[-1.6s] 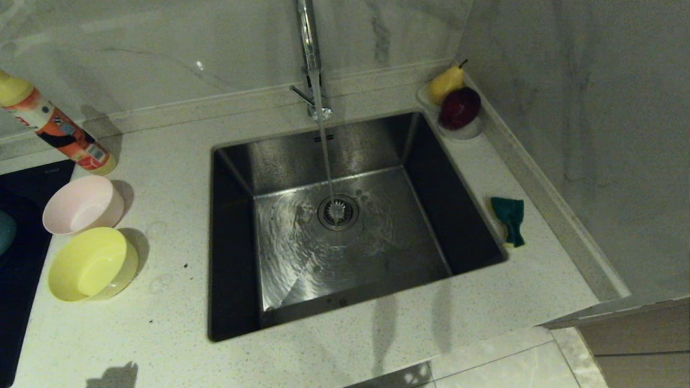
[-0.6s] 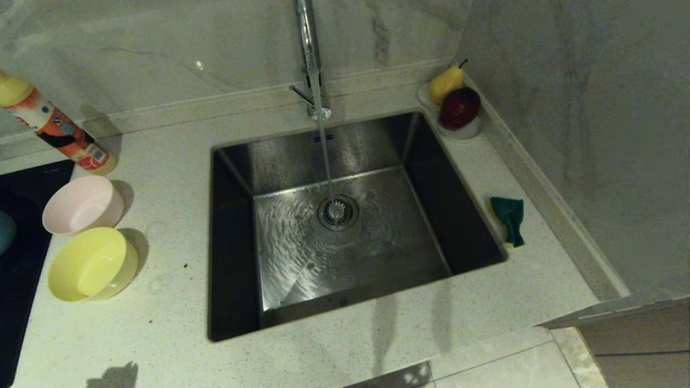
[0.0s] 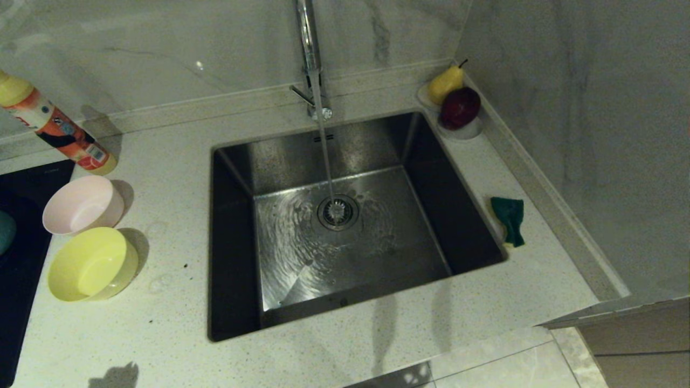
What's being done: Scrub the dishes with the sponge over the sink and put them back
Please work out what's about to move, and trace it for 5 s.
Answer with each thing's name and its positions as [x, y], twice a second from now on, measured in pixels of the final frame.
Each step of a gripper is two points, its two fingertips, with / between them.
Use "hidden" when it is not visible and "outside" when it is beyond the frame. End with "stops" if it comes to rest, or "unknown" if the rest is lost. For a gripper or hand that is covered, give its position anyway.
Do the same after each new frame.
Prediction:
robot's left gripper: outside outside outside [59, 110]/[59, 109] [238, 116]/[238, 115] [273, 126]/[274, 125] [282, 120]/[282, 119] [287, 107]/[288, 107] [290, 100]/[291, 99] [290, 98]/[290, 97] [290, 92]/[290, 91]

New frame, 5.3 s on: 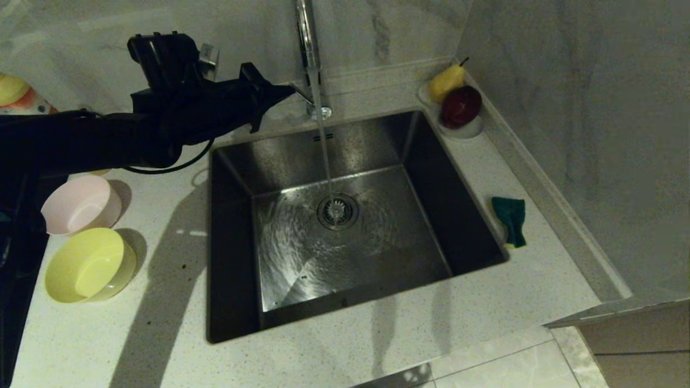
robot's left gripper: [290, 91]/[290, 91] [291, 92]/[292, 91] [289, 88]/[289, 87] [287, 84]/[287, 83] [269, 84]/[269, 83] [176, 101]/[176, 100] [13, 150]/[15, 149] outside outside stops

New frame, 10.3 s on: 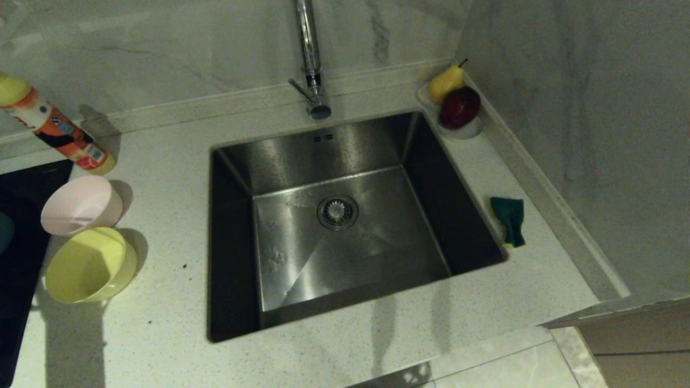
pink bowl: [83, 206] [83, 206] [83, 206] [83, 206] [83, 206] [86, 200] [89, 193] stops
robot's left gripper: outside outside outside outside [40, 240]/[63, 220] [69, 236]/[105, 202] [51, 217]/[93, 176] [19, 229]/[66, 185] [46, 241]/[84, 195] [52, 240]/[88, 195] [63, 232]/[80, 210]

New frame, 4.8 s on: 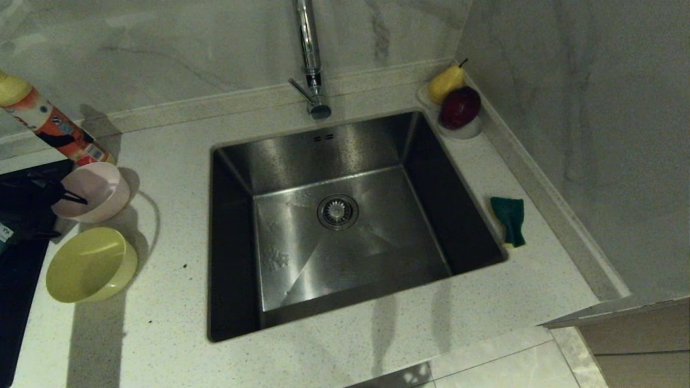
pink bowl: [89, 193] [82, 191] [41, 177] [26, 185] [53, 218] [70, 241] [76, 251] [72, 252] [72, 251] [72, 257] [72, 260]
robot's left gripper: [58, 235]/[83, 203] [68, 219]/[69, 218] [11, 201]/[12, 200] [1, 221]/[2, 220] [39, 254]/[40, 253] [51, 275]/[52, 274] [54, 279]/[55, 278] [49, 283]/[50, 282] [46, 276]/[47, 276] [32, 282]/[57, 260] outside/[40, 217]

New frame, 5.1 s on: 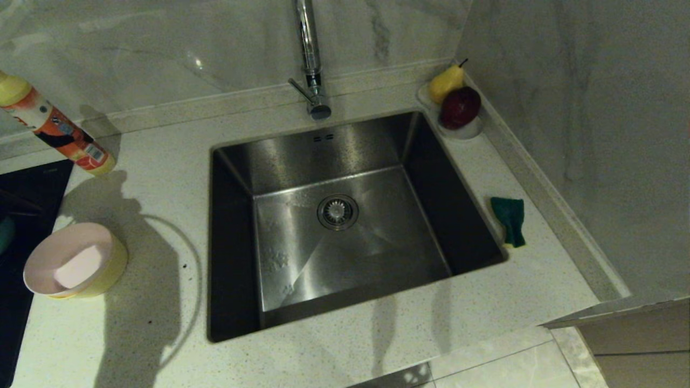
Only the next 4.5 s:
robot's left gripper: outside/[36, 212] outside outside outside outside outside outside outside outside outside

